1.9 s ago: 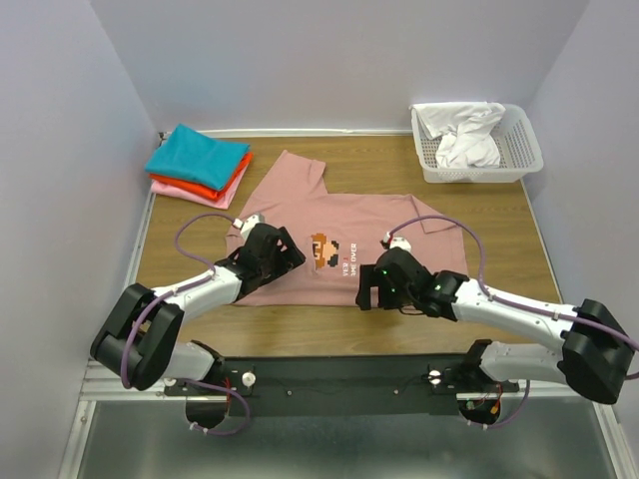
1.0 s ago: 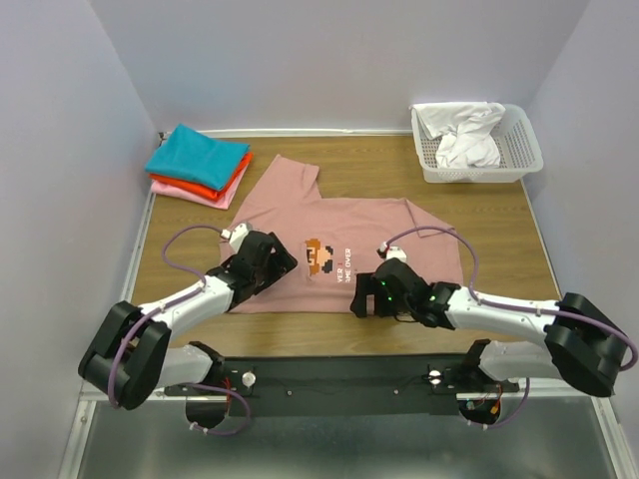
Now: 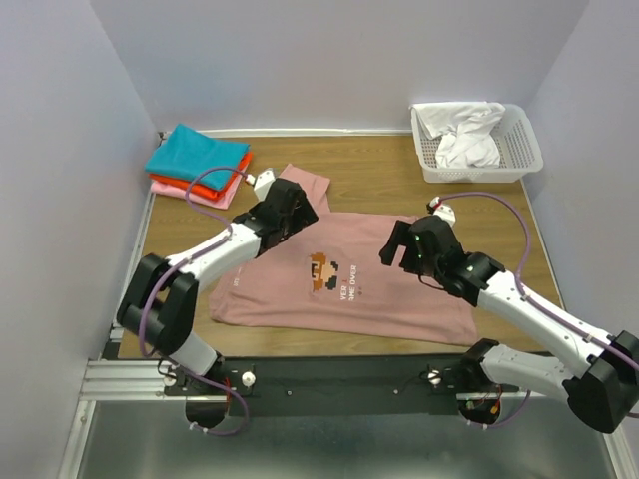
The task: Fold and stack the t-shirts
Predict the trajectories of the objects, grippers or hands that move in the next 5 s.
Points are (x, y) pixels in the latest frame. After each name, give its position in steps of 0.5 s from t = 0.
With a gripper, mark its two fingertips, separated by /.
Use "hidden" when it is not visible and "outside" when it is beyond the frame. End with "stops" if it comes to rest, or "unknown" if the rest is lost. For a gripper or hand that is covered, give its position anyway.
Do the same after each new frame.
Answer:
robot's left gripper: (285, 230)/(312, 214) (274, 245)/(300, 229) (264, 258)/(289, 239) (269, 201)/(296, 182) (262, 165)/(289, 152) (258, 165)/(282, 155) (264, 172)/(280, 166) (270, 173)/(273, 172) (268, 179)/(268, 179) (260, 182)/(260, 182) (265, 202)/(265, 202)
robot's right gripper: (382, 252)/(413, 260) (398, 249)/(430, 258) (406, 246)/(437, 256) (405, 243)/(433, 251) (412, 244)/(429, 249) (421, 248)/(426, 249) (425, 247)/(425, 247) (425, 245)/(425, 245) (425, 238)/(425, 238) (427, 234)/(427, 234) (430, 241)/(430, 241)

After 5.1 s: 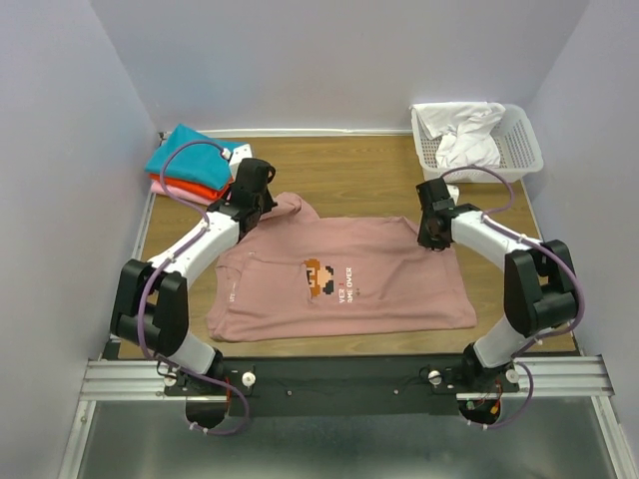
dusty pink printed t-shirt: (335, 272) (335, 272) (335, 272) (334, 270) (335, 269) (339, 276) (340, 286) (340, 290) stops
robot's left gripper: (264, 199)/(264, 199) (267, 191)/(267, 191) (266, 190)/(266, 190) (266, 178)/(266, 178) (265, 174)/(265, 174) (258, 220)/(258, 220) (236, 253)/(236, 253) (224, 262)/(224, 262) (217, 276)/(225, 263) (216, 268)/(236, 240) (250, 275)/(277, 256)
robot's right gripper: (427, 244)/(431, 245) (426, 239)/(429, 239) (424, 243)/(429, 244) (433, 226)/(433, 226) (440, 214)/(440, 214) (449, 232)/(449, 232) (458, 240)/(458, 240) (461, 240)/(461, 240) (452, 236)/(480, 238) (466, 222)/(500, 240) (414, 243)/(444, 255)

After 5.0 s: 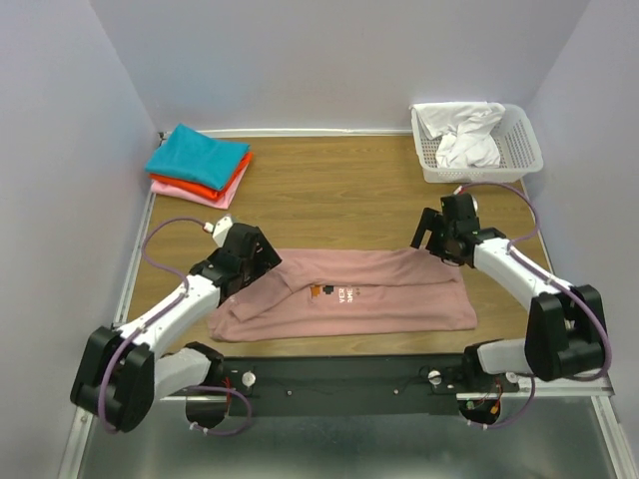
dusty pink printed t-shirt: (340, 292) (342, 277) (341, 253) (332, 248) stops
robot's left gripper: (250, 275)/(277, 256) (256, 259)/(281, 241) (293, 182)/(318, 169) (320, 168)/(344, 158) (342, 161)/(363, 152) (345, 140)/(366, 130) (301, 197)/(329, 194) (279, 323)/(303, 315) (288, 348)/(298, 346) (295, 351)/(295, 350) (303, 338)/(303, 338)
robot's right gripper: (414, 243)/(444, 255) (417, 253)/(447, 266) (402, 264)/(430, 276) (334, 334)/(360, 327) (346, 337)/(374, 331) (349, 306)/(379, 304) (358, 306)/(388, 306) (363, 311)/(394, 311) (363, 322)/(393, 322) (371, 340)/(386, 340) (376, 336)/(376, 336)

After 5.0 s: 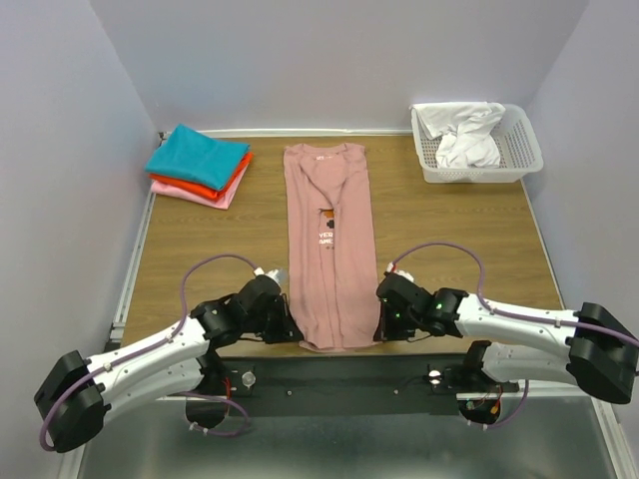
dusty pink printed t-shirt: (332, 247) (329, 226) (329, 211) stops
robot's left gripper: (304, 338)/(304, 338) (310, 279)/(310, 279) (296, 228)/(296, 228) (302, 209)/(302, 209) (300, 209)/(301, 208) (283, 211)/(312, 201) (272, 257)/(301, 247) (267, 274)/(294, 264) (272, 274)/(298, 264) (291, 272)/(297, 270) (296, 272)/(296, 272)
robot's right gripper: (376, 336)/(376, 336) (368, 280)/(368, 280) (368, 234)/(368, 234) (363, 215)/(363, 215) (357, 214)/(361, 215) (340, 210)/(370, 216) (339, 234)/(367, 237) (318, 213)/(345, 212) (341, 198)/(372, 198) (365, 246)/(390, 253) (368, 264)/(374, 265)

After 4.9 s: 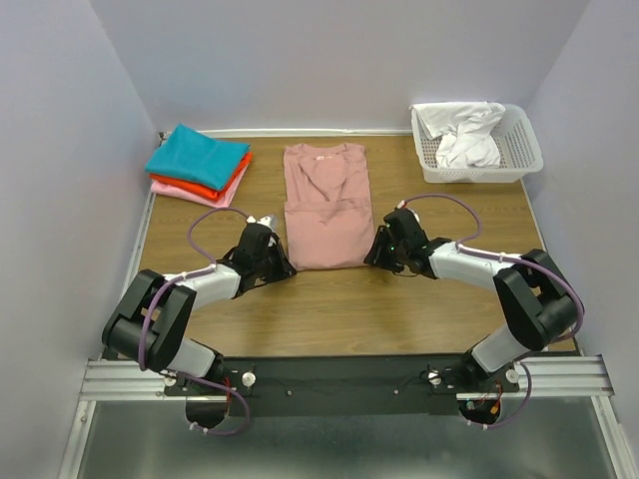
dusty pink printed t-shirt: (329, 208) (329, 216) (332, 228) (332, 228) (330, 225) (332, 222) (332, 220) (332, 220) (332, 220) (333, 220) (325, 214)
robot's left gripper: (296, 271)/(296, 271) (298, 283)/(298, 283) (294, 273)/(294, 273) (292, 229)/(292, 229) (287, 198)/(287, 198) (290, 184)/(290, 184) (282, 180)/(308, 171) (275, 194)/(304, 185) (279, 213)/(307, 206) (291, 215)/(311, 212) (302, 207)/(302, 207)
robot's right gripper: (366, 261)/(378, 264) (371, 285)/(371, 285) (371, 283)/(371, 283) (369, 239)/(369, 239) (374, 214)/(374, 214) (380, 199)/(380, 199) (368, 188)/(381, 193) (358, 196)/(381, 201) (349, 232)/(372, 235) (371, 223)/(396, 224) (390, 228)/(419, 231)

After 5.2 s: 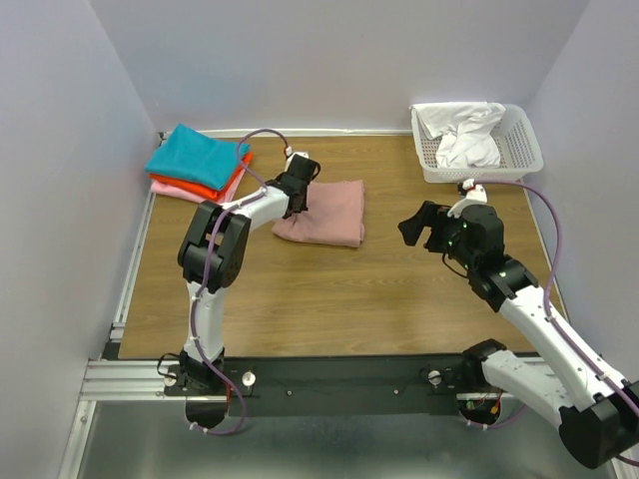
dusty pink printed t-shirt: (321, 212) (285, 196) (244, 174) (225, 150) (216, 131) (208, 134) (202, 154) (195, 160) (188, 155) stops
robot's left gripper: (291, 206)/(291, 206) (259, 180)/(259, 180) (228, 149)/(228, 149) (219, 125)/(219, 125) (211, 114)/(211, 114) (196, 106)/(196, 106) (189, 111)/(189, 111) (167, 111)/(191, 126) (157, 96)/(191, 109) (218, 75)/(257, 83) (274, 194)/(308, 195)
robot's right gripper: (400, 224)/(431, 228) (405, 227)/(437, 232) (409, 231)/(442, 238) (413, 236)/(446, 243) (415, 238)/(448, 245) (415, 241)/(448, 248) (413, 241)/(446, 249) (414, 239)/(447, 247) (418, 233)/(451, 243) (418, 238)/(450, 247) (421, 247)/(453, 258)

